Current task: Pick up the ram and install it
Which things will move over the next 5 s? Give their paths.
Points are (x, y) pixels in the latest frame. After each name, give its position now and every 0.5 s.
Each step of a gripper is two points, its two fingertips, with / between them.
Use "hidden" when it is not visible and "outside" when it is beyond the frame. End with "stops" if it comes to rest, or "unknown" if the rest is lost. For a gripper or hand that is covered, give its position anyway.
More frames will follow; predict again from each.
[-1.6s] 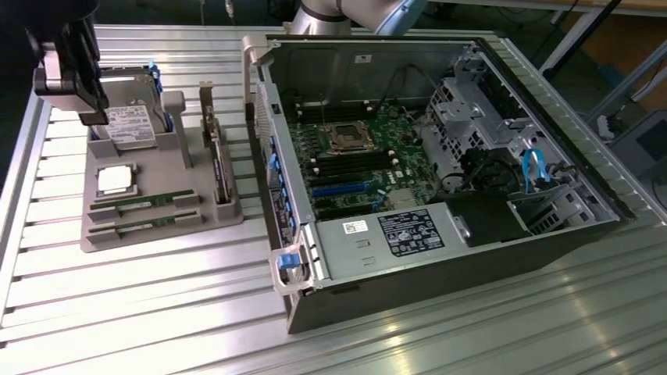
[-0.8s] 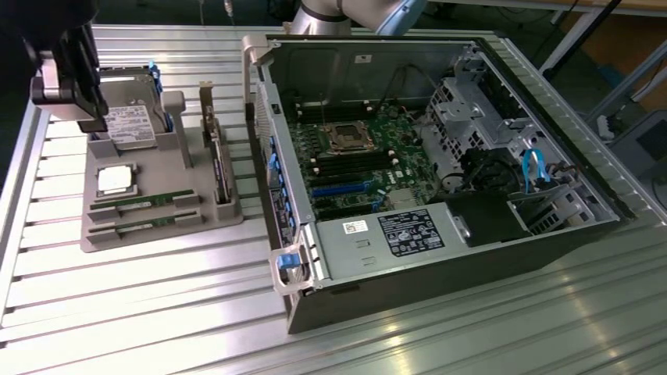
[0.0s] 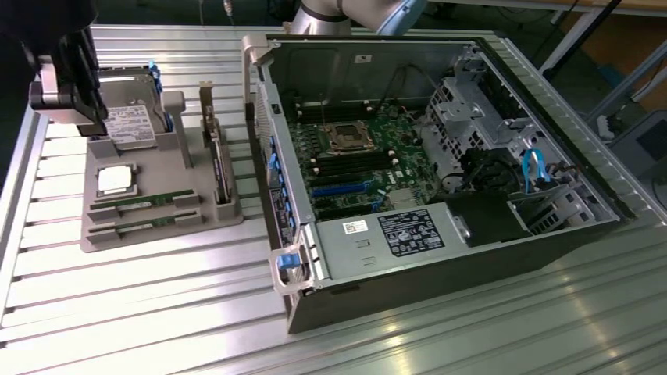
black robot gripper: (92, 135)/(95, 124) (93, 137)/(96, 126) (95, 140)/(98, 128) (97, 143)/(100, 132) (98, 146)/(101, 134) (100, 149)/(103, 138) (101, 152)/(104, 140) (102, 153)/(105, 142) (102, 154)/(106, 143) stops

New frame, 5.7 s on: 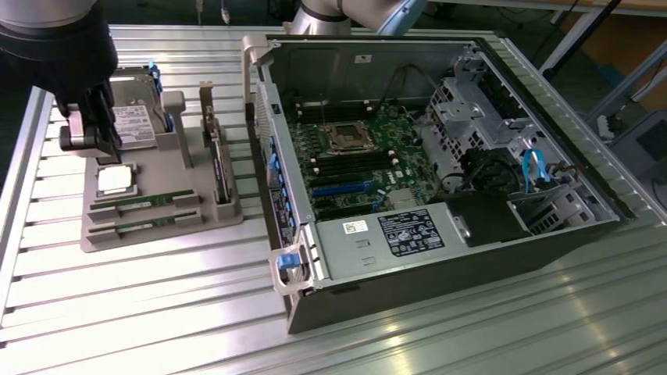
black robot gripper: (108, 164)/(112, 152) (110, 167)/(113, 155) (111, 170)/(114, 159) (113, 174)/(116, 162) (115, 177)/(118, 166) (117, 181)/(120, 169) (120, 184)/(122, 172) (121, 186)/(124, 175) (123, 189)/(125, 178) stops

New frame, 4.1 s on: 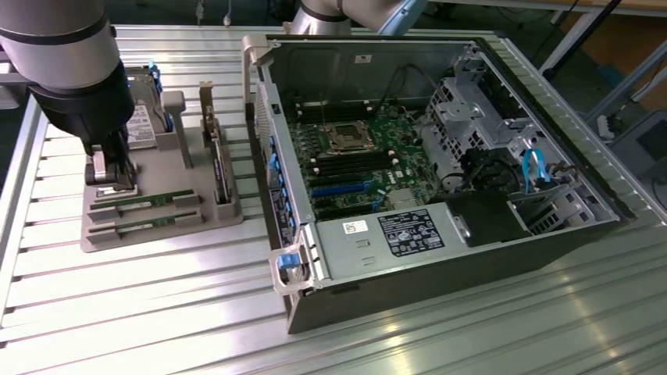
black robot gripper: (123, 190)/(125, 178) (123, 191)/(125, 179) (124, 192)/(126, 180) (124, 193)/(126, 182) (124, 195)/(126, 184) (123, 199)/(125, 187) (122, 203)/(124, 191) (121, 207)/(124, 195) (121, 210)/(123, 199) (121, 214)/(123, 203) (122, 217)/(124, 205)

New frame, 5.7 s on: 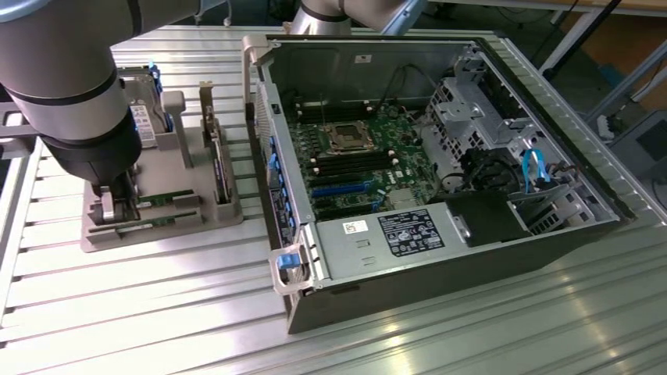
black robot gripper: (123, 221)/(125, 209) (124, 223)/(126, 211) (125, 225)/(127, 213) (125, 226)/(127, 215) (126, 226)/(128, 215) (129, 225)/(131, 214) (135, 224)/(137, 213) (142, 223)/(143, 211) (146, 222)/(147, 211) stops

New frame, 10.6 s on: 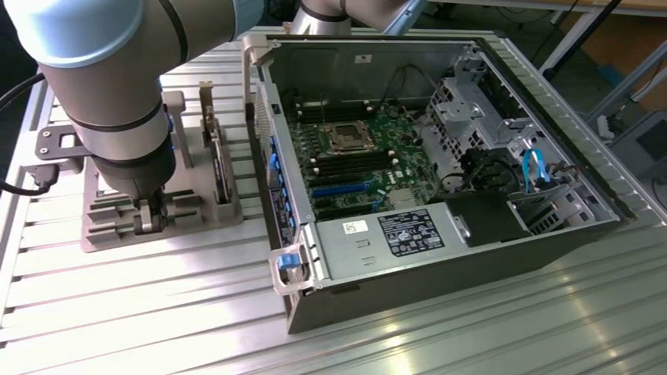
green RAM stick: (145, 224) (145, 224) (145, 224) (144, 223) (143, 221) (142, 219) (140, 216) (138, 213) (136, 210) (134, 207) (133, 205)
black robot gripper: (152, 223)/(152, 220) (152, 223)/(152, 220) (152, 223)/(152, 220) (152, 222)/(152, 219) (151, 220)/(151, 217) (150, 218)/(150, 215) (148, 215)/(148, 212) (147, 212)/(147, 209) (145, 209)/(145, 205) (144, 205)/(144, 202) (143, 203)/(143, 200)

